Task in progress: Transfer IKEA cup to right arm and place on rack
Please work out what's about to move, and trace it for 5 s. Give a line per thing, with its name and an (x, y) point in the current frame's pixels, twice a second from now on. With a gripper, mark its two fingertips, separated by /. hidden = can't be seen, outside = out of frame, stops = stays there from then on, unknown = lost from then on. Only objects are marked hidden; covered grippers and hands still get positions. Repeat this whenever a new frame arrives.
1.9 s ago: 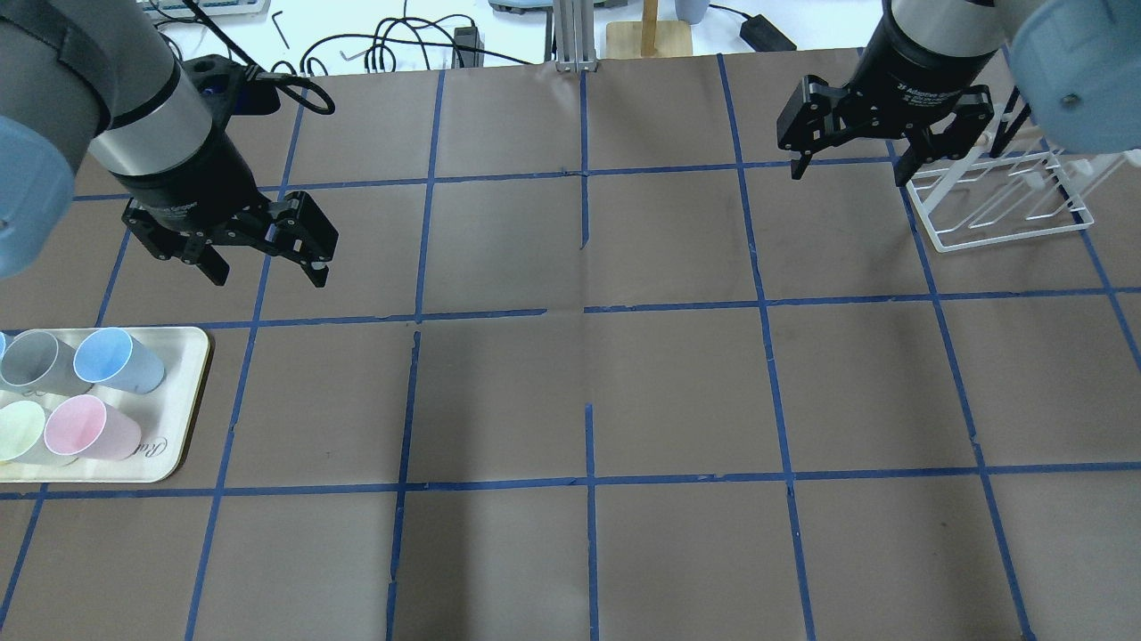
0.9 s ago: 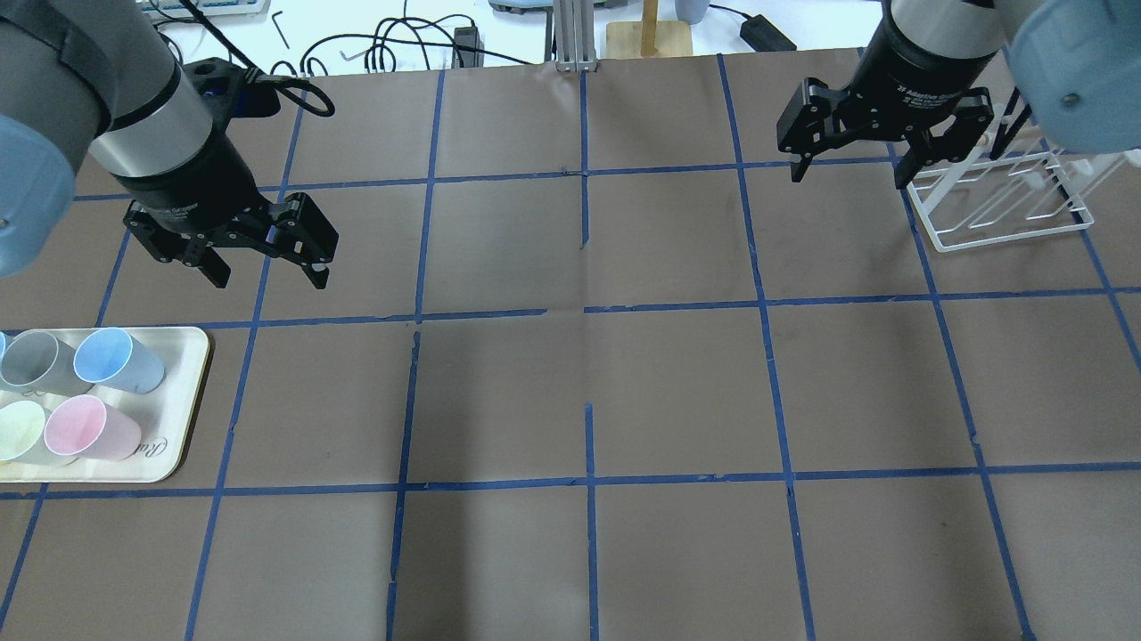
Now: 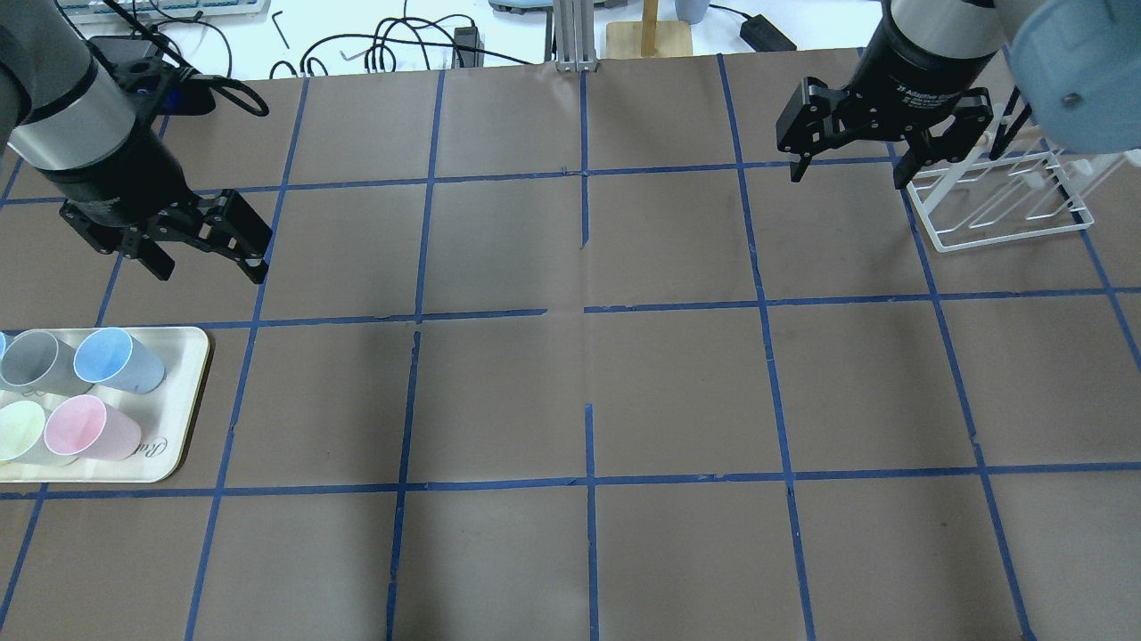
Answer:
light blue plastic cup: (119, 361) (119, 361) (119, 361) (119, 361) (119, 361) (119, 361) (119, 361) (119, 358) (116, 338) (145, 284) (256, 254)
robot's left gripper: (173, 274)/(259, 276) (73, 269)/(149, 283) (12, 291)/(74, 316) (29, 308)/(80, 340) (50, 314)/(91, 342) (64, 323)/(99, 346) (80, 334)/(112, 356) (104, 349)/(113, 355) (98, 334)/(99, 335) (119, 279)/(120, 279) (244, 248)/(246, 248)

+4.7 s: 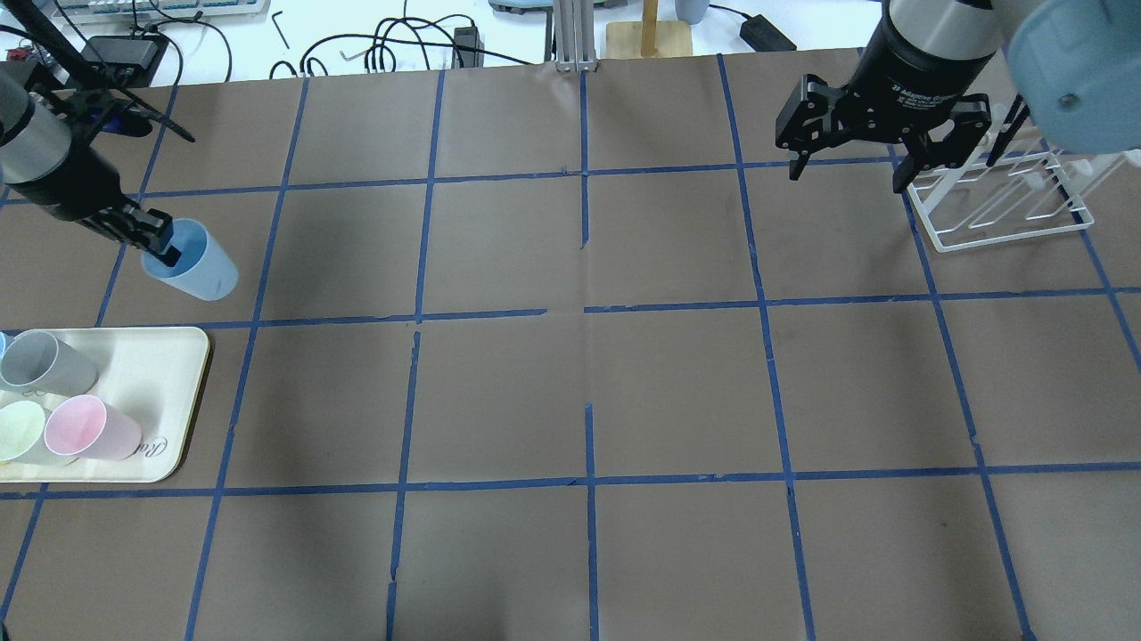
light blue plastic cup: (191, 260) (316, 246) (425, 223) (512, 199) (558, 175) (577, 174) (594, 178) (604, 179) (610, 180) (609, 174) (607, 167)
robot's left gripper: (175, 258)/(176, 259) (296, 256)/(298, 256) (403, 248)/(404, 248) (511, 219)/(512, 217) (555, 204)/(555, 202) (583, 204)/(583, 203) (595, 208)/(595, 206) (609, 210)/(609, 208) (614, 212)/(613, 210) (613, 201)/(613, 199) (614, 196)/(613, 194)
robot's right gripper: (799, 170)/(893, 182) (802, 186)/(897, 193) (793, 190)/(880, 177) (749, 144)/(823, 126) (678, 78)/(741, 68) (740, 20)/(792, 71) (693, 54)/(759, 131) (629, 64)/(693, 150) (655, 51)/(712, 126) (673, 84)/(722, 95) (674, 126)/(697, 69)

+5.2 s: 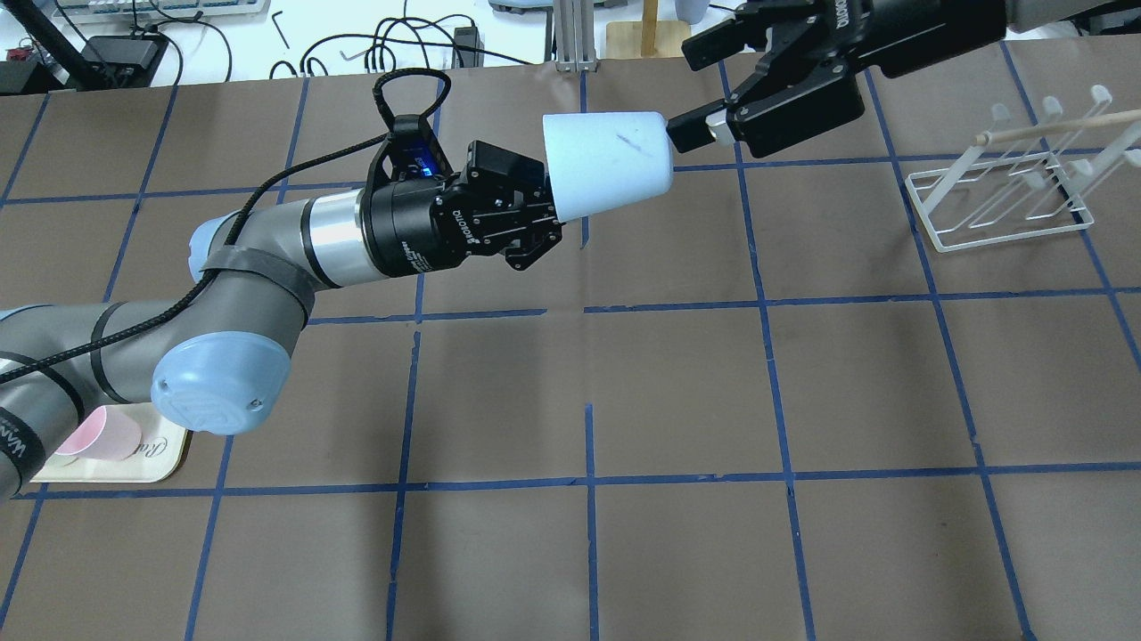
light blue plastic cup: (606, 164) (605, 158) (603, 153) (603, 151) (605, 153) (606, 156) (604, 156) (601, 156) (607, 161) (635, 170) (748, 179)
robot's left gripper: (613, 193)/(613, 191) (615, 180)/(615, 178) (616, 180)/(615, 178) (616, 180)/(615, 177) (617, 180)/(616, 178) (618, 181)/(617, 179) (618, 183)/(616, 177) (612, 215)/(590, 146) (581, 229)/(566, 153) (529, 237)/(523, 160) (448, 255)/(475, 195)
robot's right gripper: (670, 135)/(684, 61) (663, 159)/(660, 60) (662, 152)/(657, 52) (651, 180)/(646, 83) (642, 188)/(636, 93) (632, 197)/(628, 127) (630, 194)/(627, 125) (630, 192)/(626, 124) (633, 195)/(630, 129) (659, 202)/(655, 137) (771, 205)/(769, 145)

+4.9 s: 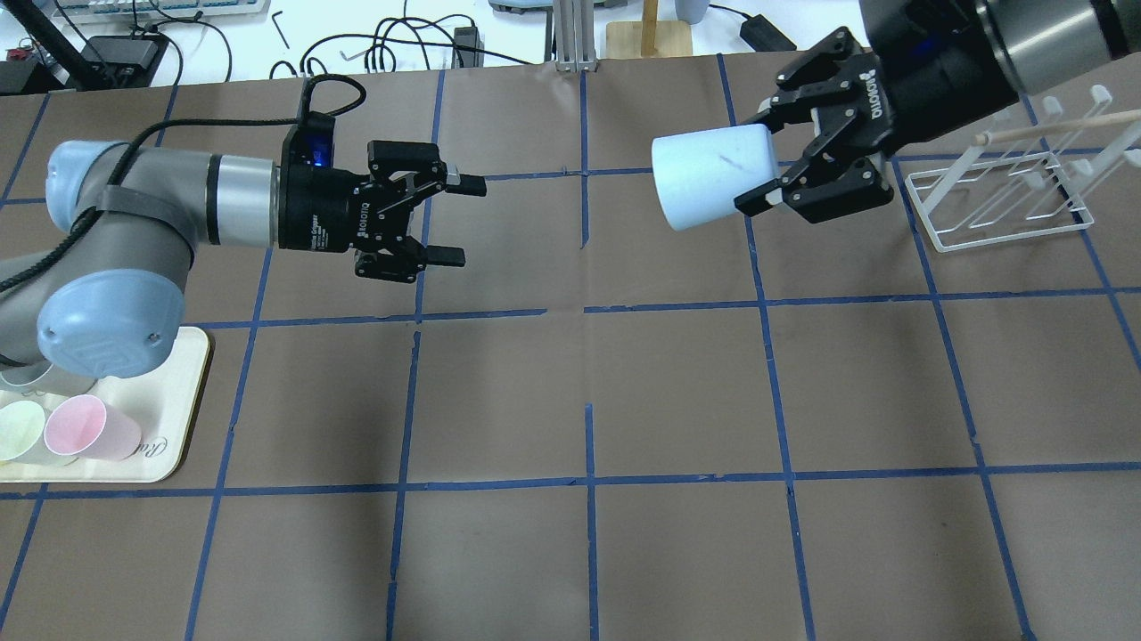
light blue plastic cup: (713, 174) (868, 197) (1000, 195) (1049, 188) (1070, 187) (1064, 186) (1053, 184) (1042, 189) (1029, 197) (1023, 199) (1020, 199)
robot's left gripper: (469, 254)/(487, 189) (380, 264)/(430, 220) (298, 259)/(374, 240) (226, 244)/(316, 240) (216, 244)/(309, 240) (225, 253)/(318, 247) stops
robot's right gripper: (738, 204)/(735, 143) (894, 219)/(890, 162) (1040, 213)/(1032, 159) (1105, 196)/(1102, 147) (1110, 201)/(1108, 154) (1098, 190)/(1097, 144) (1086, 187)/(1085, 142) (1079, 190)/(1078, 146) (1062, 194)/(1062, 148) (1081, 161)/(1082, 98) (1057, 151)/(1077, 88)

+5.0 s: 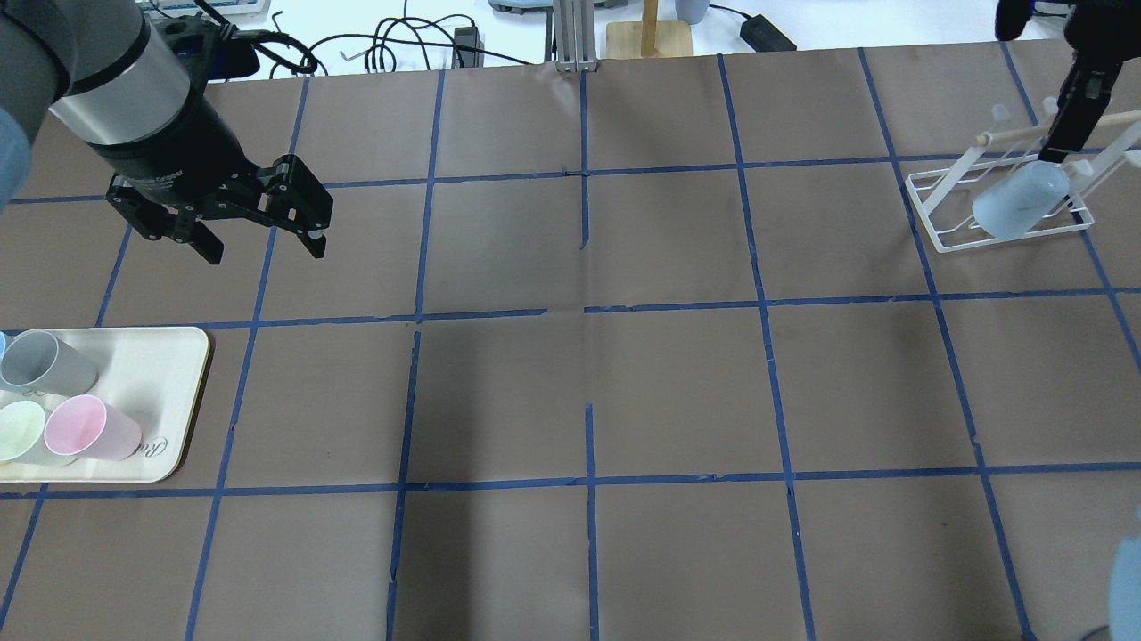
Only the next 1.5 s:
robot's right gripper: (1049, 152)/(1072, 89) (910, 194)/(973, 136) (816, 218)/(909, 193) (806, 152)/(900, 137)

